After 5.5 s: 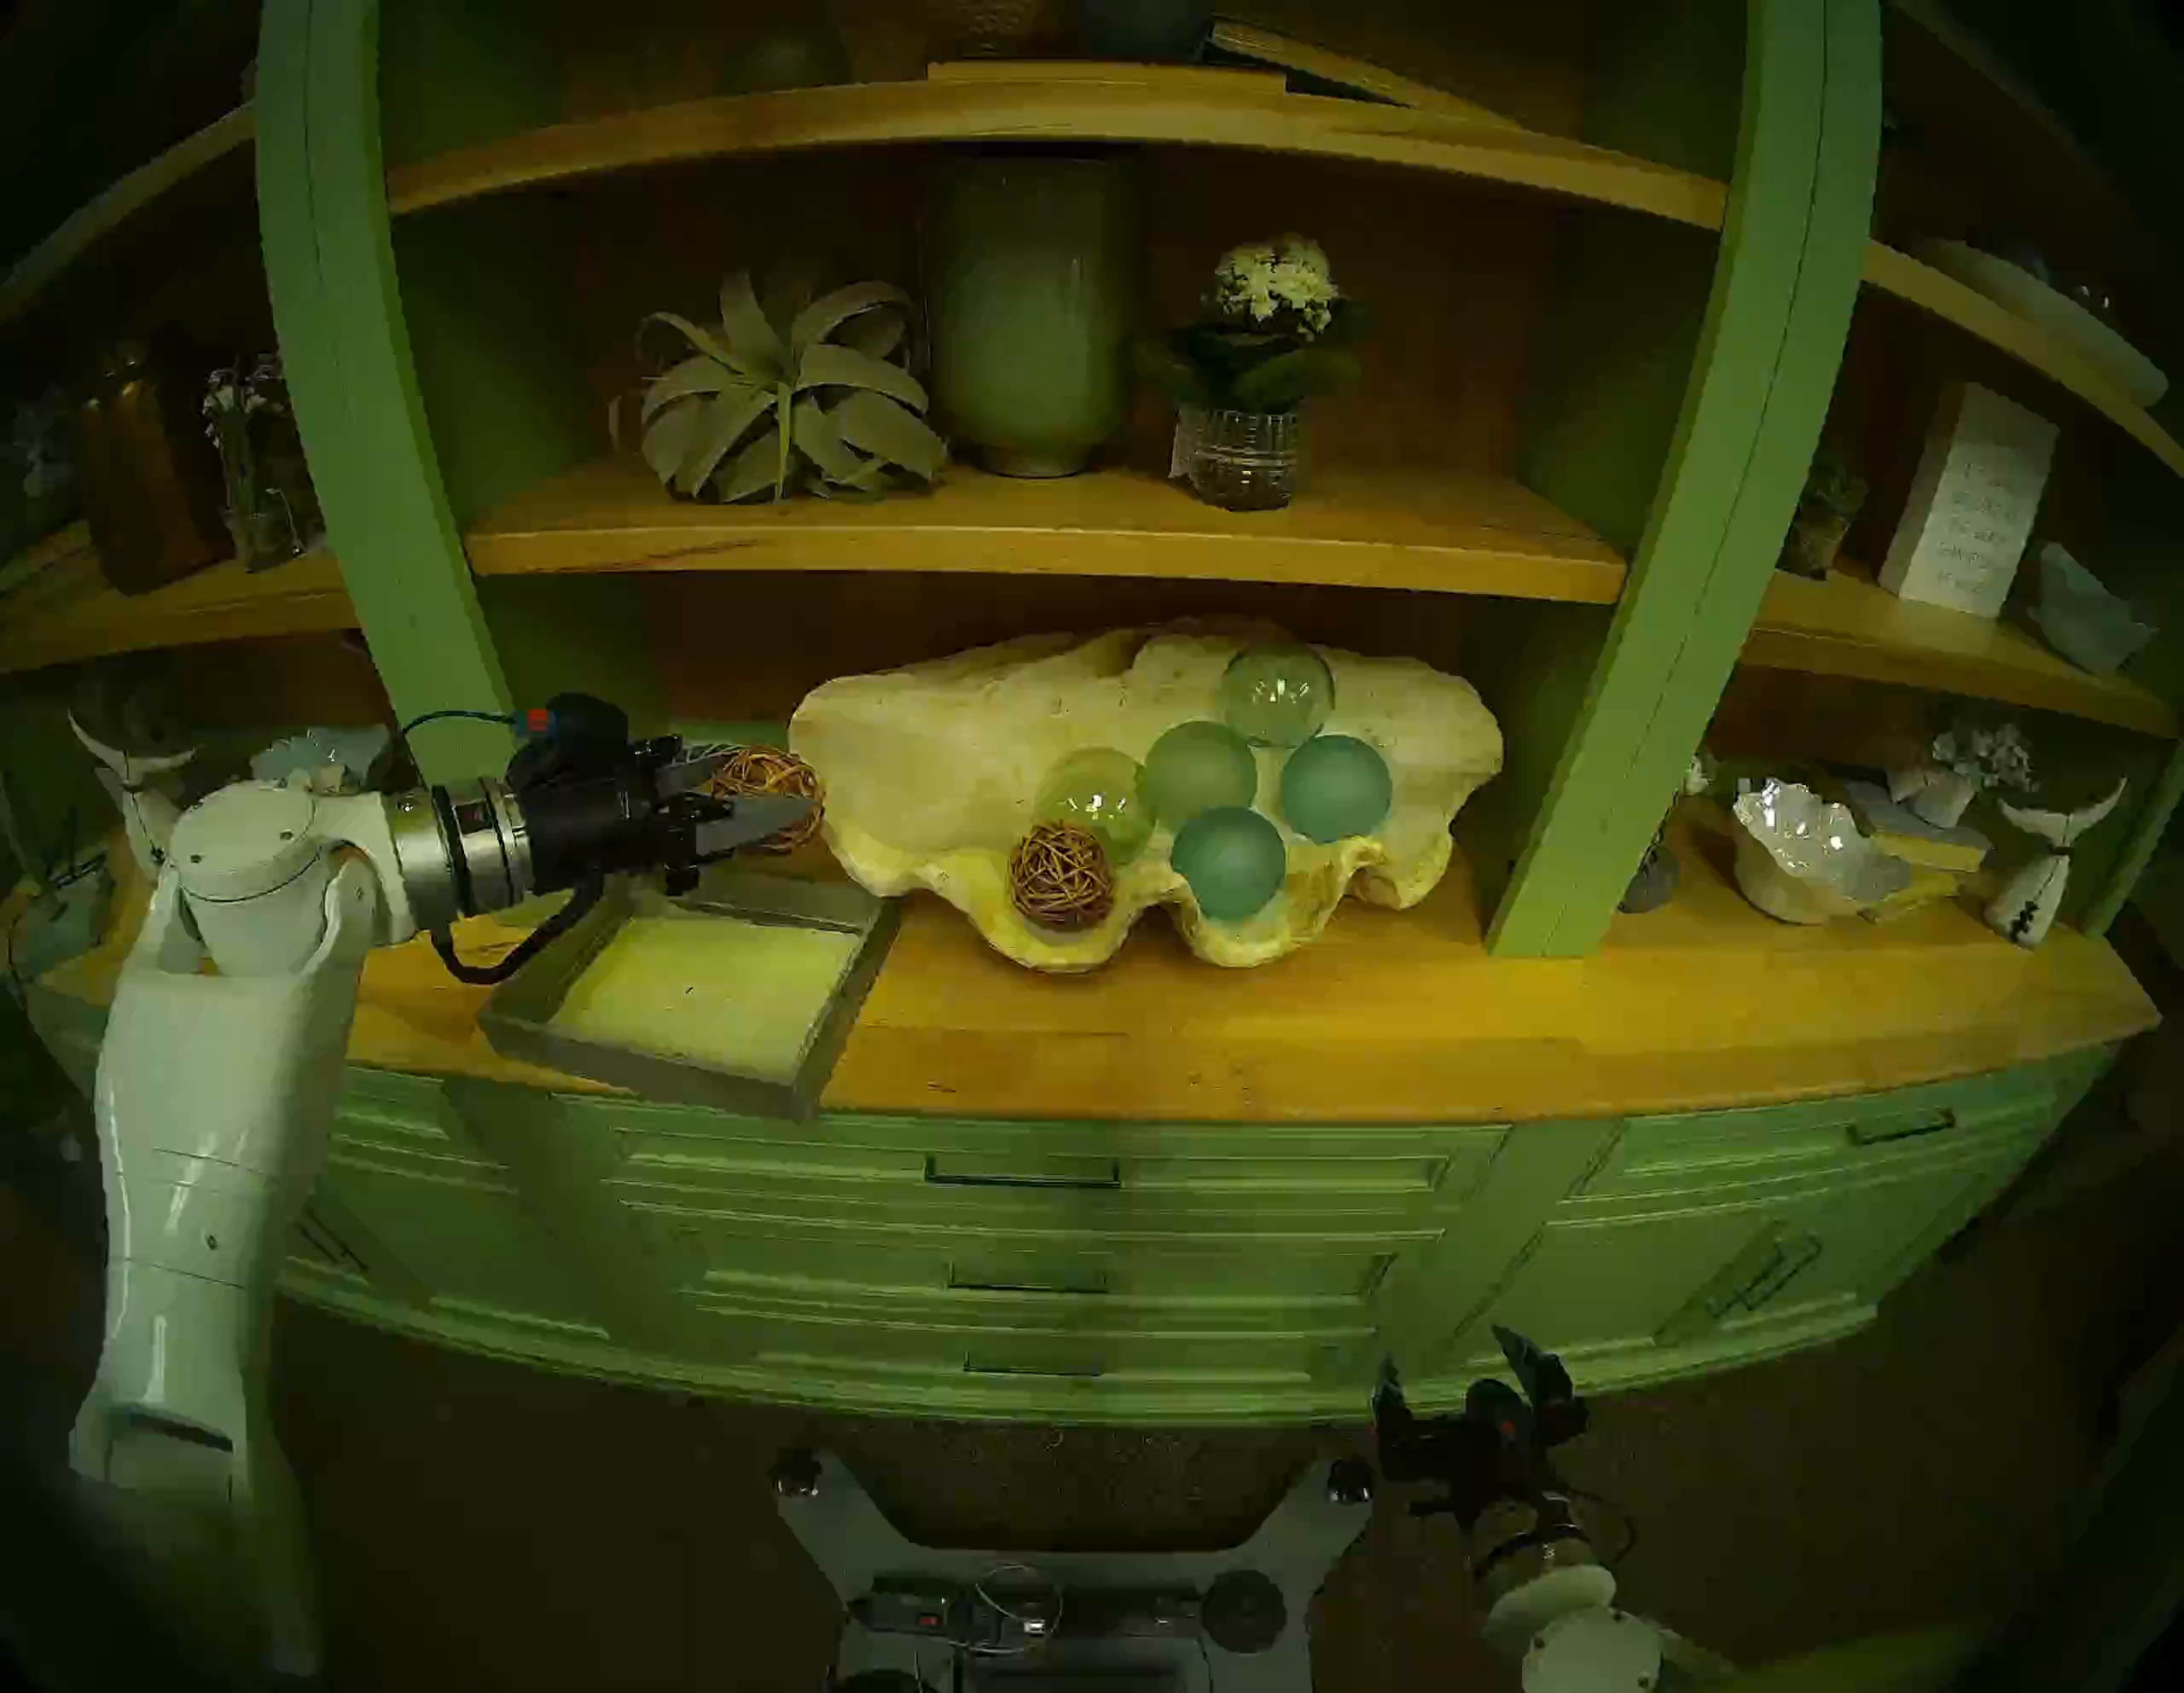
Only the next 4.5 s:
brown wicker ball: (764, 799) (840, 782) (894, 761) (931, 766) (968, 772) (993, 774) stops
robot's left gripper: (709, 768)/(734, 800) (783, 748)/(810, 777) (839, 728)/(867, 756) (862, 745)/(888, 773) (869, 720)/(901, 758) (840, 701)/(890, 766) (709, 722)/(762, 791) (591, 782)/(650, 855) (454, 846)/(532, 921) (445, 868)/(530, 939)

